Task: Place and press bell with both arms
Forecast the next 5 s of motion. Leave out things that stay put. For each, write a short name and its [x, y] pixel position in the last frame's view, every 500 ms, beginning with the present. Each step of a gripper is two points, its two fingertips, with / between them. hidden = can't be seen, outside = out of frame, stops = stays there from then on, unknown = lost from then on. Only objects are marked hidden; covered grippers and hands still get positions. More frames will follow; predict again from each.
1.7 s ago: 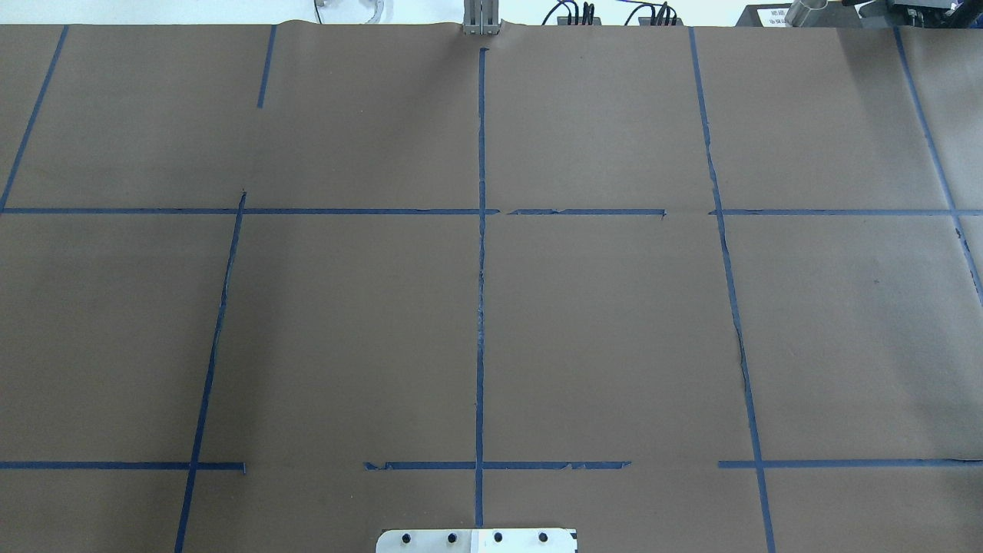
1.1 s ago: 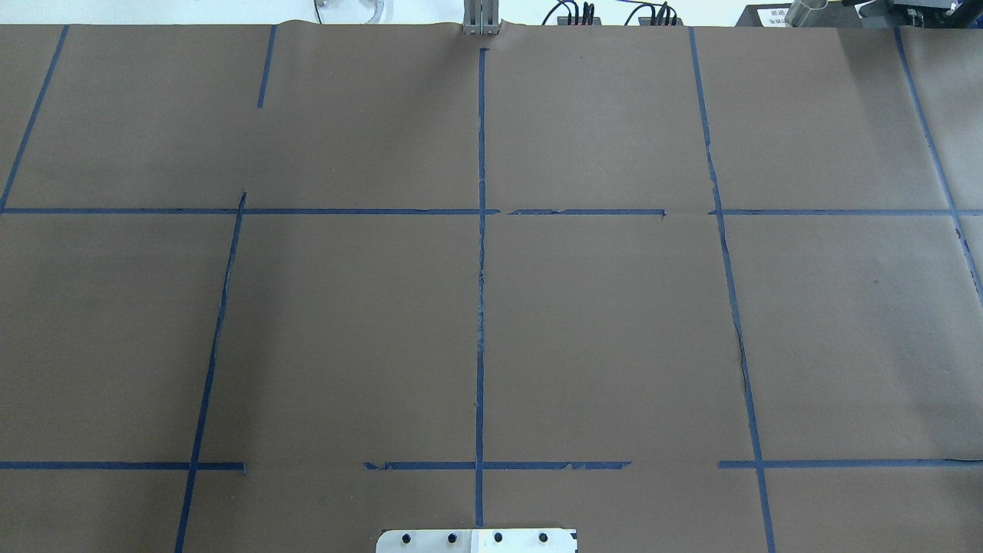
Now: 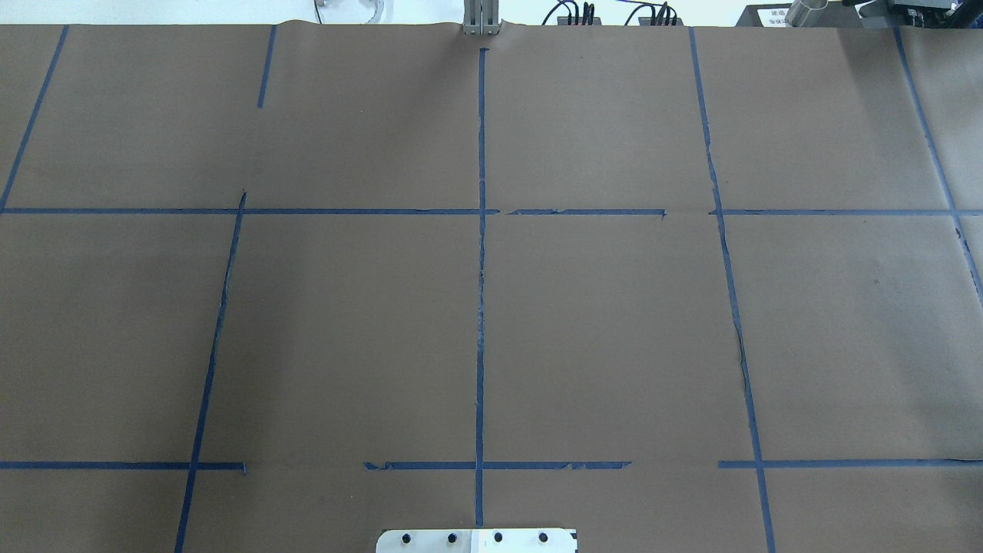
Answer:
light blue call bell: hidden hidden hidden hidden hidden hidden hidden hidden hidden [48, 325] [194, 285]
robot's left gripper: outside outside outside outside outside outside outside outside outside [44, 321]/[80, 328] [188, 279]/[226, 280]

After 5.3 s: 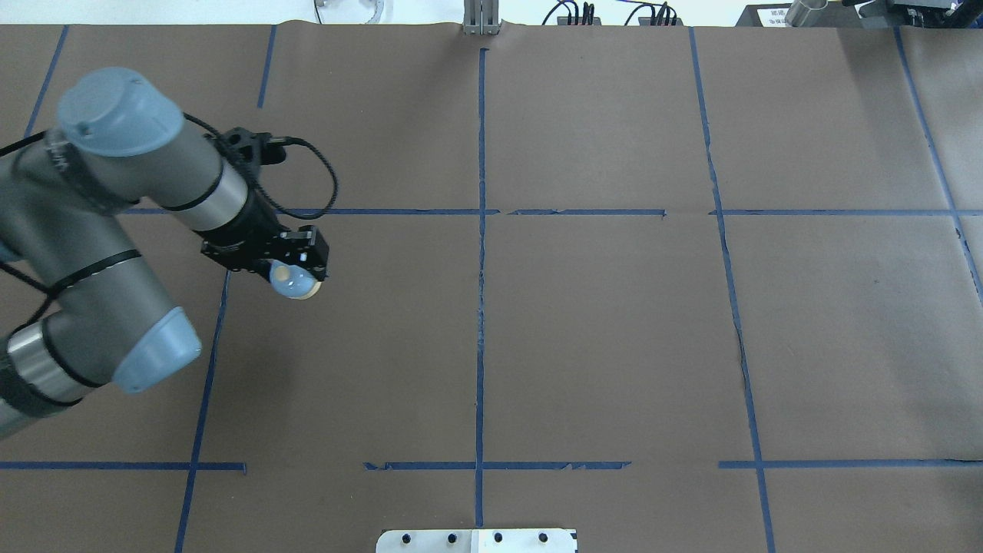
light blue call bell: [296, 276] [386, 244] [476, 212] stops
robot's left gripper: [282, 276]/[324, 274] [415, 237]/[455, 230] [460, 217]/[498, 210] [456, 217]/[508, 207] [459, 209]/[512, 200] [407, 185]/[463, 183] [234, 209]/[294, 215] [6, 216]/[70, 231] outside outside outside

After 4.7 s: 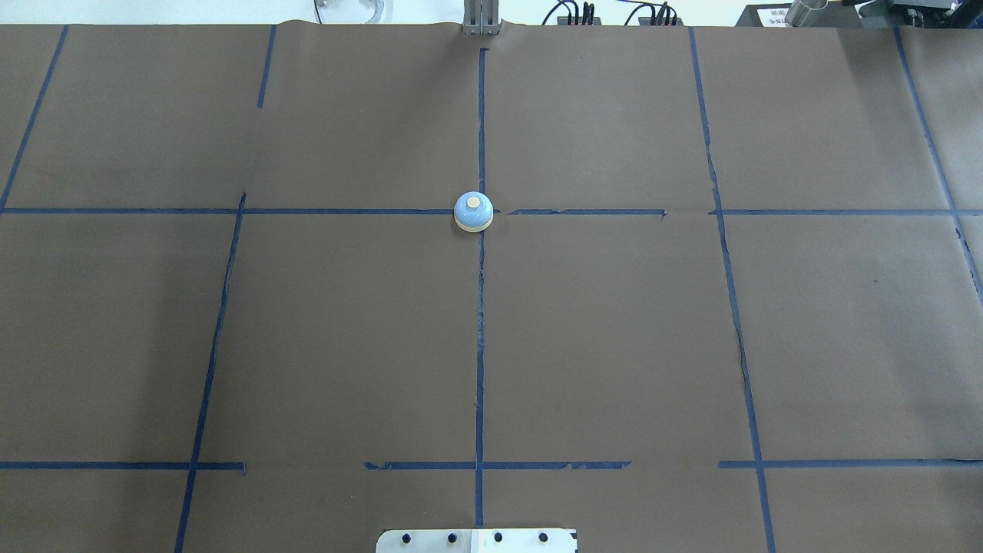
robot's right gripper: outside outside outside outside outside outside [814, 219]/[873, 210] [579, 205]/[640, 203] [458, 176]/[512, 180] [453, 196]/[478, 199] [469, 199]/[469, 199]

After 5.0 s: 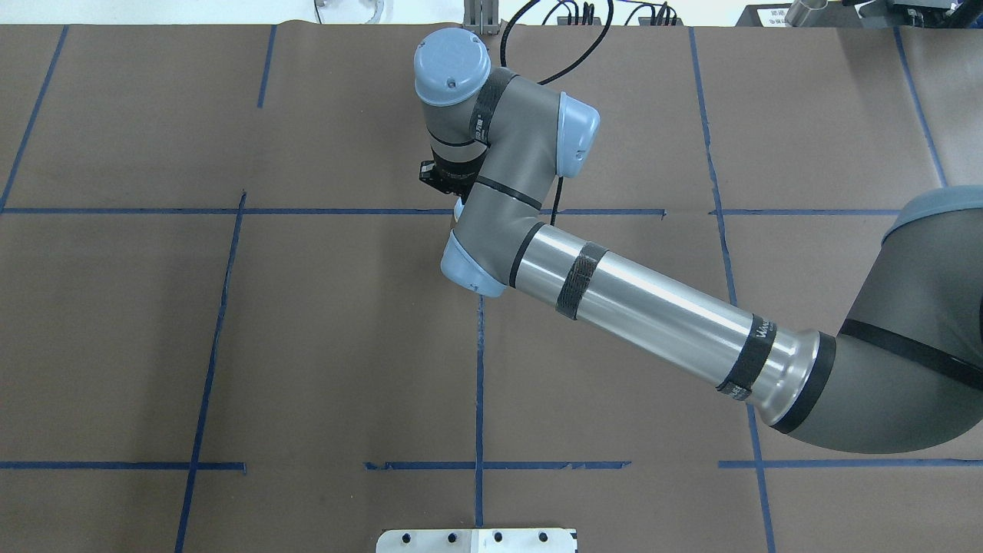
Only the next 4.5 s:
robot's right gripper: [469, 199]/[469, 199] [475, 205]/[475, 205] [469, 201]/[469, 201] [468, 181]/[469, 181] [516, 154]/[555, 158] [673, 154]/[730, 146] [828, 190]/[884, 174] outside outside outside

